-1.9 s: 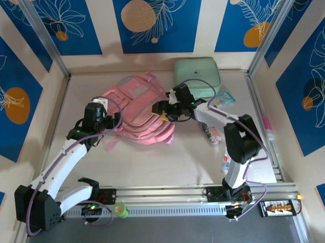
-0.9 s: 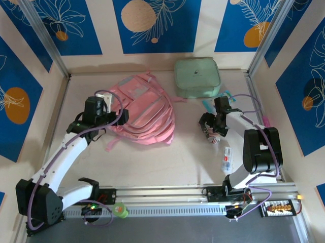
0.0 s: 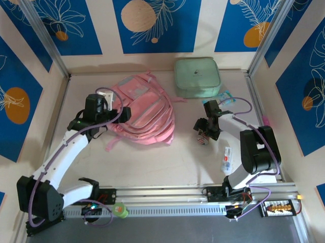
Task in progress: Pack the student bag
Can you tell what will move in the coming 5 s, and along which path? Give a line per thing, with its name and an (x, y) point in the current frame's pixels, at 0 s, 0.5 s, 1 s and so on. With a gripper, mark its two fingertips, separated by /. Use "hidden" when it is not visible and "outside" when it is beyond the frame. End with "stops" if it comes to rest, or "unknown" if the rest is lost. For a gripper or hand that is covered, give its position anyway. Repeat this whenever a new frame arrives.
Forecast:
pink backpack: (138, 109) (138, 109) (138, 109) (138, 109) (140, 111) (144, 115) (147, 117) (146, 115) (141, 113) (136, 114) (130, 115)
flag-patterned case: (205, 131) (204, 131) (198, 127) (194, 125) (191, 124) (173, 119) (152, 112) (146, 108) hidden hidden hidden
robot's left gripper: (110, 111)/(128, 111) (119, 110)/(135, 112) (143, 113)/(155, 122) (147, 113)/(153, 119) (148, 109)/(148, 110) (144, 101)/(145, 101) (146, 93)/(146, 93) (142, 90)/(143, 91) (142, 91)/(142, 91) (123, 98)/(123, 98) (132, 113)/(132, 113)
robot's right gripper: (198, 130)/(211, 136) (201, 131)/(210, 136) (192, 126)/(200, 131) (190, 125)/(197, 130) (188, 124)/(196, 129) (171, 120)/(178, 123) (146, 111)/(154, 116) (135, 103)/(144, 109) (141, 102)/(147, 106) (161, 101)/(168, 106) (171, 104)/(180, 110)

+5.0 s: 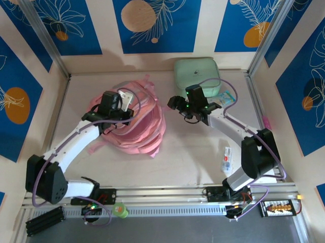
pink backpack: (130, 115) (130, 115) (131, 114) (131, 114) (131, 114) (133, 113) (142, 111) (149, 109) stops
robot's left gripper: (131, 113)/(132, 113) (139, 112)/(149, 115) (113, 116)/(127, 112) (99, 122)/(109, 113) (98, 121)/(107, 112) (98, 122)/(107, 112) (106, 120)/(112, 113) (117, 127)/(120, 122) (119, 127)/(121, 123) (121, 123)/(121, 122) (123, 119)/(123, 119)
robot's right gripper: (171, 104)/(181, 110) (172, 106)/(183, 112) (150, 114)/(161, 117) (147, 116)/(153, 118) (152, 118)/(157, 122) (152, 115)/(153, 116) (172, 97)/(176, 99) (170, 99)/(179, 103) (160, 110)/(169, 113) (147, 118)/(156, 119) (137, 127)/(143, 127)

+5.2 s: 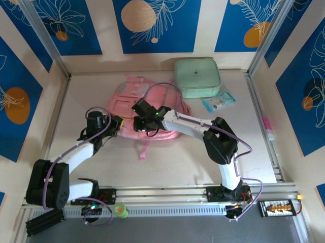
robot's right gripper: (138, 127)/(141, 126) (137, 126)/(142, 126) (146, 127)/(148, 127) (145, 128)/(149, 128) (147, 128)/(148, 128) (158, 130)/(160, 130) (150, 130)/(156, 128) (149, 131)/(154, 131) (154, 130)/(157, 130) (157, 131)/(158, 131) (170, 128)/(170, 128)

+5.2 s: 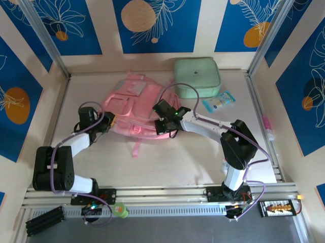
pink backpack: (141, 106) (135, 106) (129, 105) (126, 105) (127, 106) (135, 109) (139, 111) stops
robot's left gripper: (113, 119)/(114, 116) (101, 122)/(104, 115) (111, 121)/(112, 116) (113, 118)/(113, 117) (113, 118)/(113, 117) (110, 115)/(112, 112) (101, 115)/(105, 108) (111, 123)/(114, 117) (114, 125)/(117, 120) (116, 121)/(117, 121) (117, 120)/(117, 120)
robot's right gripper: (162, 128)/(162, 128) (129, 127)/(129, 127) (123, 127)/(123, 127) (127, 129)/(127, 129) (152, 116)/(153, 116) (147, 130)/(147, 130) (127, 130)/(127, 130) (124, 129)/(125, 129) (124, 129)/(124, 129) (135, 130)/(136, 130) (153, 124)/(153, 123)

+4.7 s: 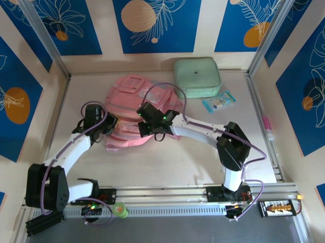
robot's left gripper: (116, 120)/(117, 120) (117, 120)/(117, 120) (118, 121)/(119, 120) (122, 122)/(122, 122) (125, 126)/(125, 126) (125, 127)/(126, 126) (126, 126)/(126, 126) (126, 126)/(126, 126) (126, 126)/(126, 126) (127, 127)/(127, 127) (122, 127)/(126, 123)
robot's right gripper: (145, 128)/(145, 128) (158, 119)/(159, 119) (166, 108)/(166, 108) (167, 107)/(174, 106) (151, 106)/(161, 108) (145, 115)/(155, 114) (149, 128)/(157, 125) (154, 125)/(157, 124) (155, 127)/(155, 127) (146, 132)/(147, 132) (148, 129)/(156, 127)

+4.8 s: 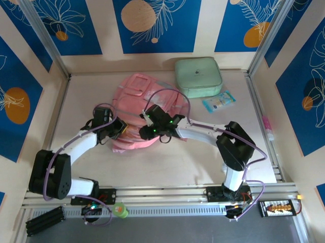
robot's left gripper: (126, 127)/(127, 126) (125, 129)/(133, 126) (142, 127)/(149, 127) (142, 130)/(146, 131) (143, 130)/(143, 130) (143, 130)/(144, 130) (135, 128)/(136, 128) (131, 128)/(133, 128) (132, 129)/(132, 129) (140, 129)/(140, 129) (157, 129)/(157, 129)
robot's right gripper: (143, 134)/(146, 132) (160, 120)/(169, 122) (167, 114)/(175, 120) (169, 113)/(177, 119) (165, 114)/(172, 120) (154, 114)/(158, 117) (156, 115)/(156, 115) (157, 115)/(157, 115) (157, 115)/(157, 115) (161, 112)/(161, 112) (171, 108)/(177, 114)

